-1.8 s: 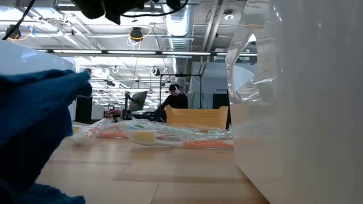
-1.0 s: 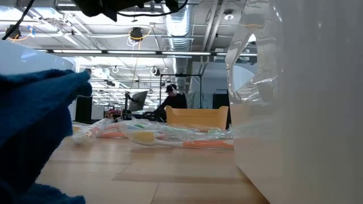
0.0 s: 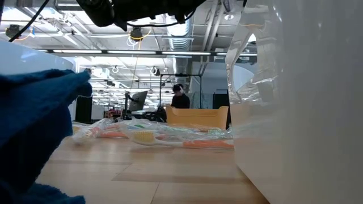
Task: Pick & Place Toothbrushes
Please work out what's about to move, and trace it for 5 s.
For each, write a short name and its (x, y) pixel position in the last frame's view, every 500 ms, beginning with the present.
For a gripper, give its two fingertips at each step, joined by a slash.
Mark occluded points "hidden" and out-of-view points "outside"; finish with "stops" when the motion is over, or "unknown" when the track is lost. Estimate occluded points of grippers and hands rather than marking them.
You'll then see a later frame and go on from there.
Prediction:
wrapped purple toothbrush: (228, 2) (226, 2) (224, 2) (223, 3) (222, 3) (221, 5) (220, 8) (219, 9) (218, 10) (210, 9) (203, 15)
robot's left gripper: outside outside outside outside outside outside (229, 11)/(231, 5) (229, 10)/(231, 5) (230, 11)/(230, 11) (224, 15)/(225, 15) (216, 17)/(216, 16)
robot's right gripper: outside outside outside outside outside outside outside outside outside outside outside/(208, 3)

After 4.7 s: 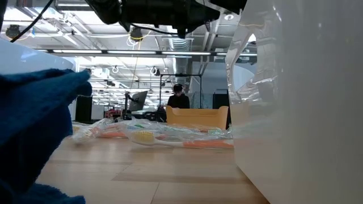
wrapped purple toothbrush: (205, 9) (201, 20) (196, 31) (194, 41) (196, 56) (204, 82) (197, 92) (196, 97) (197, 103) hidden hidden
robot's left gripper: (219, 13)/(219, 13) (214, 22)/(214, 21) (206, 43)/(206, 43) (192, 53)/(192, 53) (197, 63)/(197, 62) (199, 97)/(199, 97) (186, 104)/(186, 104) (183, 111)/(183, 111) (182, 117)/(182, 117) (179, 114)/(180, 115) (187, 95)/(188, 96)
robot's right gripper: outside/(208, 1) outside/(209, 3) (214, 7)/(220, 11) outside outside outside stops

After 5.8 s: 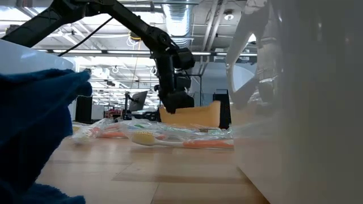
robot's left gripper: (170, 110)/(172, 112) (174, 111)/(177, 113) (169, 111)/(173, 113) (172, 112)/(175, 114) (166, 122)/(169, 124) (174, 108)/(176, 110) (186, 73)/(189, 73) (183, 75)/(185, 74) (197, 66)/(194, 67) (206, 34)/(205, 34) outside

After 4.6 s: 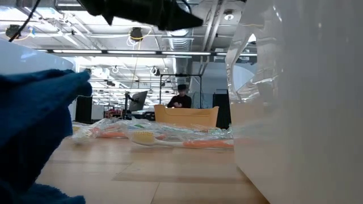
robot's left gripper: (202, 22)/(203, 21) outside (187, 10)/(187, 3) (187, 10)/(187, 2) (189, 16)/(188, 9) (188, 16)/(187, 10) (187, 12)/(183, 4) (185, 17)/(182, 10) (186, 25)/(185, 20) (178, 45)/(180, 42) (174, 48)/(178, 45)
robot's right gripper: outside outside outside outside outside outside (223, 1)/(223, 8) (224, 1)/(223, 8) (224, 0)/(224, 7) outside/(224, 7) (222, 5)/(222, 11)

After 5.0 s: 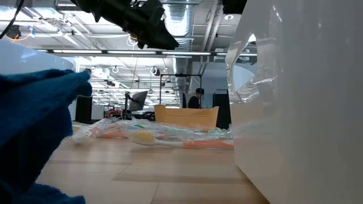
robot's left gripper: (174, 48)/(178, 45) (179, 26)/(182, 24) (172, 19)/(176, 17) (174, 19)/(177, 16) (178, 18)/(181, 16) (181, 15)/(183, 11) (170, 35)/(173, 29) (167, 45)/(170, 40) (152, 63)/(157, 61) (101, 94)/(108, 95) (98, 113)/(105, 113)
robot's right gripper: (222, 5)/(222, 11) (213, 22)/(215, 24) (215, 30)/(218, 30) (210, 33)/(213, 34) (209, 28)/(211, 29) (211, 20)/(211, 23) (232, 9)/(230, 18) outside outside outside/(237, 8) outside/(238, 8)

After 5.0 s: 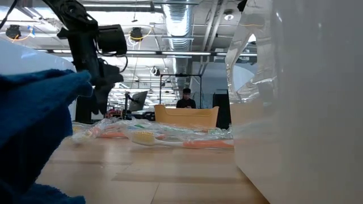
wrapped blue toothbrush: hidden hidden (92, 125) (96, 122) (107, 109) (123, 90) (139, 71) (146, 68) (150, 70) (137, 67) (92, 54)
robot's left gripper: (98, 113)/(105, 113) (94, 124)/(100, 125) (97, 128)/(98, 128) (105, 121)/(105, 121) (118, 104)/(118, 104) (142, 78)/(142, 78) (146, 60)/(146, 60) (145, 63)/(145, 63) (157, 61)/(157, 61) (152, 64)/(152, 64) (80, 42)/(80, 42)
robot's right gripper: outside/(238, 8) outside/(238, 9) outside/(238, 10) outside/(238, 10) (239, 4)/(236, 13) (222, 28)/(221, 30) (214, 30)/(215, 30) (212, 38)/(215, 38) (207, 20)/(209, 21) (218, 9)/(218, 13) (229, 20)/(228, 27)

